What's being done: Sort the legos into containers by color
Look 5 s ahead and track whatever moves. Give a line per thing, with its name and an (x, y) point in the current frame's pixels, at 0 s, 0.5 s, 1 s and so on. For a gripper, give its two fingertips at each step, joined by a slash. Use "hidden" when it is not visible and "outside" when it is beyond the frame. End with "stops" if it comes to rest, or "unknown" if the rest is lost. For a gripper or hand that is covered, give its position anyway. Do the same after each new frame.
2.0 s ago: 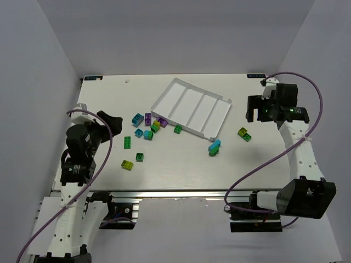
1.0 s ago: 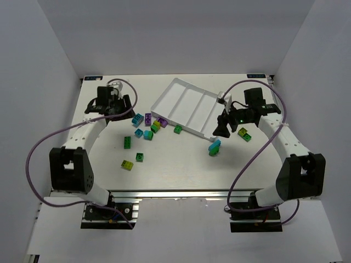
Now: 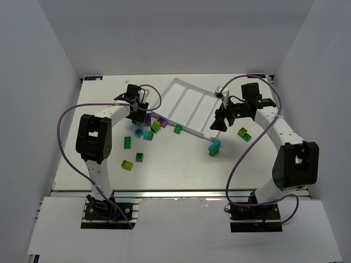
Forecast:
rounded teal brick: (137, 119) (137, 118) hidden (165, 87) (170, 86) (174, 86) (177, 87) stops
robot's left gripper: (133, 118)/(141, 121) (134, 117)/(140, 118) (149, 103)/(154, 102) (163, 90)/(168, 88) (171, 90)/(175, 87) (171, 87)/(178, 82) (141, 95)/(141, 95) (122, 115)/(135, 106) (127, 123)/(129, 122) (136, 136)/(144, 129) (134, 136)/(142, 130)
robot's right gripper: (210, 127)/(215, 118) (210, 127)/(215, 118) (211, 122)/(211, 121) (211, 115)/(212, 115) (211, 115)/(213, 113) (211, 119)/(216, 113) (216, 120)/(216, 119) (214, 147)/(222, 137) (211, 150)/(216, 139) (195, 140)/(196, 128) (196, 144)/(198, 131)

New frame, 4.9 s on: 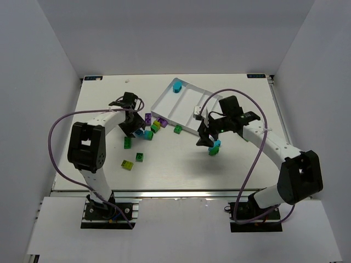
small teal brick: (139, 133) (147, 120) (156, 107) (169, 97) (172, 101) stops
long teal brick: (214, 145) (214, 145) (214, 145) (214, 145) (214, 145) (214, 145) (214, 145) hidden hidden (205, 148) (200, 143)
green brick: (214, 151) (214, 151) (214, 151) (214, 151) (214, 151) (214, 151) (214, 151) hidden hidden hidden (201, 142)
robot's left gripper: (134, 136)/(143, 130) (137, 133)/(139, 131) (150, 112)/(155, 109) (166, 94)/(171, 91) (166, 92)/(168, 91) (138, 103)/(153, 96) (133, 114)/(147, 105) (131, 117)/(144, 107) (133, 118)/(145, 108) (151, 120)/(161, 112) (179, 131)/(189, 126)
robot's right gripper: (196, 144)/(197, 131) (196, 142)/(198, 129) (201, 131)/(202, 130) (203, 131)/(207, 124) (208, 138)/(215, 128) (212, 154)/(223, 143) (209, 157)/(221, 150) (208, 155)/(218, 149) (209, 153)/(217, 148) (207, 157)/(212, 149) (202, 157)/(203, 146)

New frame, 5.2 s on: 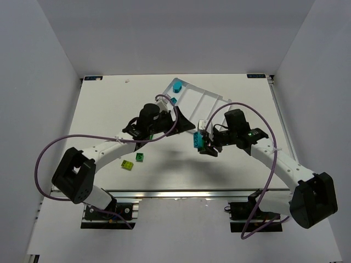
long teal brick: (197, 140) (193, 134) (192, 132) (187, 127) (169, 111) (164, 104) (165, 106) stops
green brick: (201, 142) (197, 136) (196, 135) (197, 136) (200, 136) (204, 130) (200, 127) hidden hidden hidden (191, 104)
robot's left gripper: (184, 129)/(194, 126) (187, 127)/(197, 125) (194, 126)/(198, 125) (191, 126)/(195, 125) (167, 100)/(172, 98) (161, 101)/(167, 100) (156, 96)/(167, 94) (129, 108)/(146, 102) (124, 127)/(139, 118) (127, 129)/(141, 120) (133, 129)/(143, 122)
robot's right gripper: (199, 152)/(200, 141) (194, 143)/(196, 132) (193, 141)/(196, 131) (194, 142)/(197, 132) (197, 141)/(201, 131) (202, 135)/(206, 125) (199, 132)/(203, 124) (187, 101)/(193, 95) (188, 98)/(195, 94) (189, 99)/(196, 95) (187, 102)/(197, 94)

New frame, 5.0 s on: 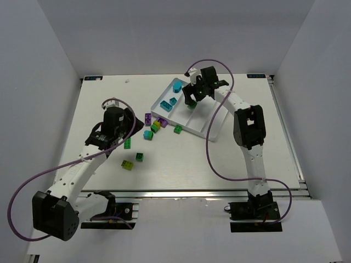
small teal brick: (146, 134) (146, 134) (146, 134) (146, 134) (146, 135) (149, 133) (155, 130) (161, 126) (164, 124) hidden hidden
robot's left gripper: (135, 129)/(143, 123) (139, 137)/(151, 128) (143, 136)/(151, 127) (143, 136)/(148, 129) (145, 138)/(148, 133) (154, 136)/(158, 131) (168, 127)/(172, 123) (169, 124)/(172, 120) (168, 120)/(172, 116) (169, 117)/(172, 112) (171, 117)/(174, 113)
robot's right gripper: (186, 103)/(196, 95) (196, 107)/(198, 100) (198, 114)/(201, 107) (201, 113)/(205, 107) (202, 113)/(205, 108) (178, 139)/(182, 132) (165, 137)/(172, 135) (166, 132)/(171, 131) (166, 127)/(171, 126) (166, 122)/(172, 121) (169, 122)/(173, 121)

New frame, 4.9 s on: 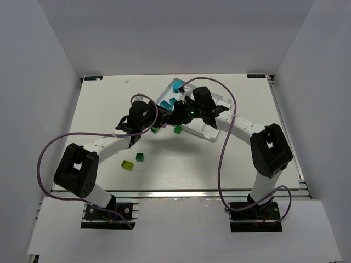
small teal brick: hidden hidden hidden (168, 107) (165, 109) (164, 111) (164, 113) (164, 115) (164, 115) (164, 115) hidden
lime brick: hidden hidden hidden hidden (242, 132) (242, 132) (242, 132) (242, 132) (242, 132) (242, 131) (236, 126)
small green brick: hidden hidden hidden hidden (246, 137) hidden hidden hidden hidden hidden (239, 129)
robot's left gripper: (171, 117)/(174, 112) (164, 118)/(167, 114) (163, 112)/(167, 108) (165, 110)/(169, 106) (164, 107)/(168, 103) (159, 108)/(168, 103) (150, 110)/(164, 103) (134, 114)/(147, 105) (133, 129)/(145, 119) (135, 125)/(145, 115) (148, 117)/(157, 110)
robot's right gripper: (168, 122)/(172, 120) (173, 118)/(177, 115) (179, 108)/(183, 105) (181, 113)/(186, 108) (187, 114)/(193, 109) (206, 102)/(215, 93) (229, 110)/(239, 104) (241, 135)/(252, 127) (241, 142)/(251, 134) (244, 139)/(250, 133) (245, 138)/(248, 134)

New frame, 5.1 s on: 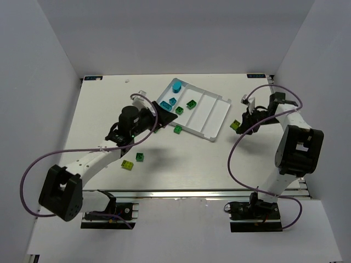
lime brick: (235, 125) (203, 131) (188, 133) (185, 132) (189, 127) (192, 121) (193, 111) (193, 104) stops
small green brick: (239, 129) (207, 135) (192, 137) (189, 136) hidden hidden hidden hidden hidden hidden hidden
robot's left gripper: (167, 120)/(177, 116) (184, 106)/(192, 108) (185, 111)/(192, 116) (181, 114)/(188, 120) (173, 113)/(183, 112) (173, 116)/(183, 115) (179, 118)/(187, 109) (186, 109)/(193, 97) (188, 107)/(193, 95) (188, 110)/(192, 99) (171, 105)/(179, 100)
robot's right gripper: (236, 132)/(239, 129) (206, 139)/(205, 135) (190, 139)/(188, 135) (188, 139)/(186, 135) (193, 132)/(195, 126) (193, 131)/(194, 125) (198, 112)/(201, 106) (197, 108)/(201, 102) (195, 110)/(198, 103) (194, 111)/(197, 104) (190, 122)/(190, 116)

